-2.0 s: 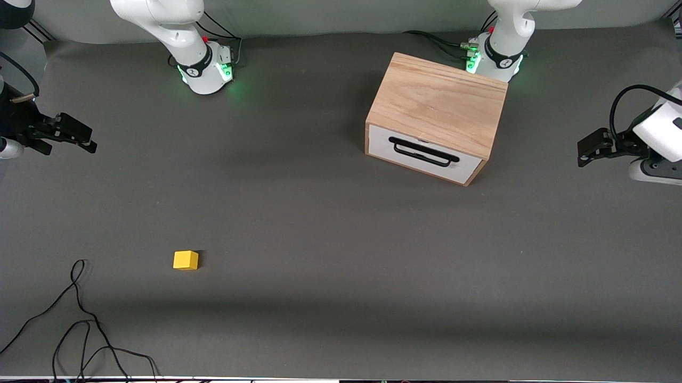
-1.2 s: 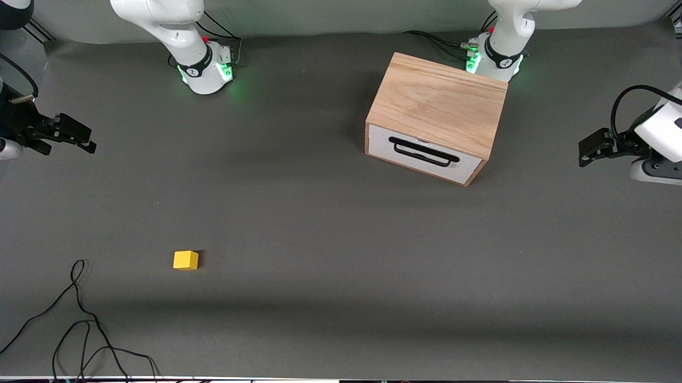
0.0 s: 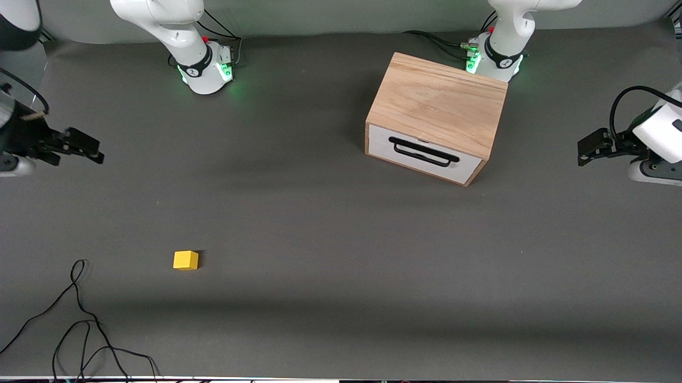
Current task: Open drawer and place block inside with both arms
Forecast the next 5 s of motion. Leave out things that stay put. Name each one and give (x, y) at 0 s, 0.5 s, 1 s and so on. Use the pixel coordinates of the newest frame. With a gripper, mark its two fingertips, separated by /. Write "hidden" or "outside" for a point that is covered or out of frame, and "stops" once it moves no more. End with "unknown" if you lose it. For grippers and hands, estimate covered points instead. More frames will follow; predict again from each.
robot's left gripper: (582, 162)/(631, 167) (584, 161)/(632, 166) (588, 161)/(638, 165) (593, 163)/(641, 166) (564, 161)/(607, 160) (507, 170)/(544, 156) (475, 177)/(507, 156) (475, 177)/(507, 156) (475, 177)/(507, 156) (471, 179)/(501, 157) (470, 180)/(499, 157)
robot's right gripper: (61, 162)/(101, 160) (69, 172)/(108, 170) (80, 175)/(119, 174) (76, 182)/(116, 180) (82, 182)/(123, 180) (80, 190)/(121, 188) (87, 198)/(127, 196) (92, 204)/(131, 202) (96, 209)/(134, 208) (97, 212)/(135, 211) (101, 213)/(139, 211)

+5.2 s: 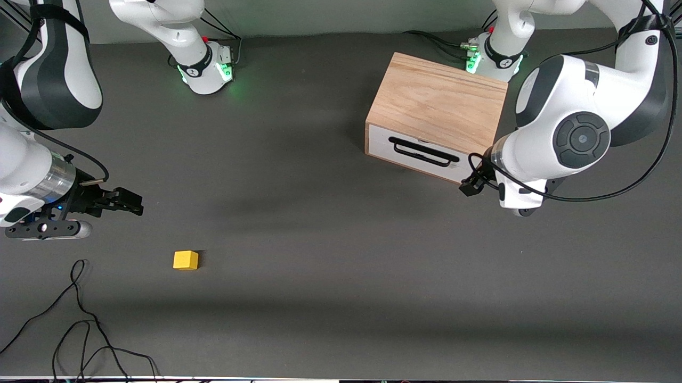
robot's left gripper: (470, 180)/(499, 157) (467, 182)/(494, 156) (466, 183)/(491, 156) (427, 195)/(444, 166) (432, 198)/(449, 169) (498, 187)/(524, 159) (578, 164)/(616, 143) (548, 166)/(584, 145) (464, 179)/(492, 154) (426, 190)/(450, 164) (411, 194)/(432, 171)
robot's right gripper: (102, 213)/(140, 211) (103, 215)/(140, 214) (102, 217)/(140, 216) (97, 218)/(136, 217) (90, 220)/(129, 220) stops

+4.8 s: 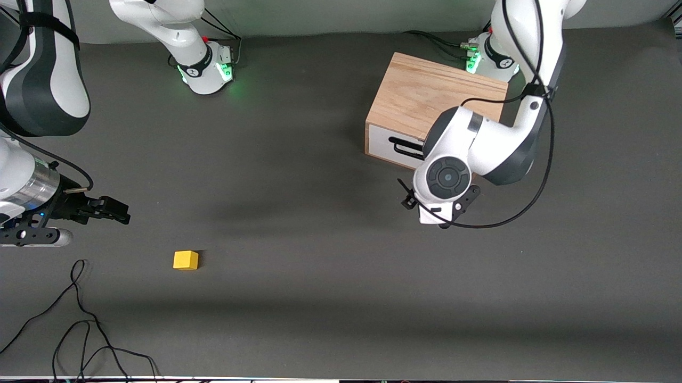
robot's left gripper: (412, 197)/(433, 173) (412, 190)/(431, 166) (411, 181)/(429, 157) (415, 176)/(432, 152) (415, 185)/(431, 160) (416, 192)/(429, 165) (414, 200)/(427, 173) (409, 213)/(424, 187) (414, 228)/(430, 200) (471, 199)/(499, 174) (558, 150)/(599, 132)
robot's right gripper: (89, 220)/(127, 220) (91, 220)/(128, 220) (92, 219)/(130, 220) (92, 219)/(130, 220) (92, 219)/(130, 219) (98, 219)/(134, 219) (117, 236)/(151, 237) (131, 253)/(163, 253) (158, 260)/(186, 261) (170, 264)/(197, 264) (172, 263)/(198, 264)

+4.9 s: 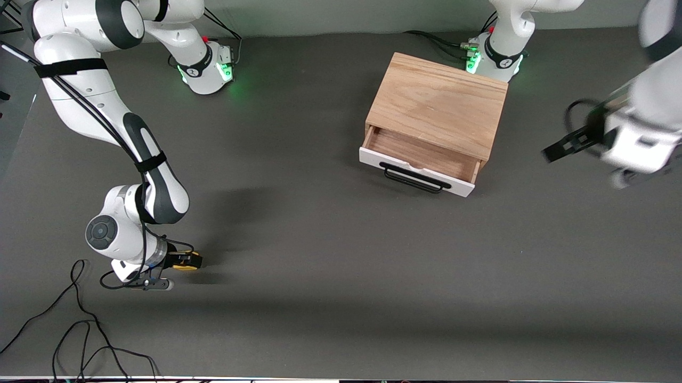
yellow block: (185, 261) (184, 263) (179, 263) (199, 244) (280, 206) (367, 159) hidden hidden hidden hidden (394, 149)
robot's left gripper: (548, 155)/(588, 137) (594, 126)/(645, 115) (604, 122)/(658, 116) (597, 133)/(651, 128) (596, 140)/(650, 136) (612, 134)/(667, 130) (601, 153)/(654, 150) (594, 154)/(647, 152) (592, 135)/(644, 131) stops
robot's right gripper: (172, 263)/(198, 264) (179, 266)/(195, 266) (172, 269)/(189, 269) (177, 250)/(196, 252) (269, 209)/(288, 217) (365, 154)/(383, 162) (390, 137)/(407, 143) (389, 138)/(406, 144) (386, 144)/(403, 149) (382, 148)/(403, 155) (383, 144)/(414, 152)

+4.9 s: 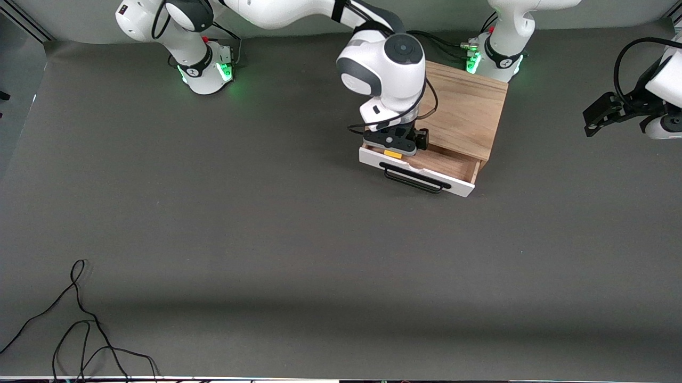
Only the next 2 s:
robot's right gripper: (383, 144)/(413, 152) (348, 155)/(382, 167) (208, 182)/(244, 194) (100, 166)/(134, 175) (87, 148)/(124, 149)

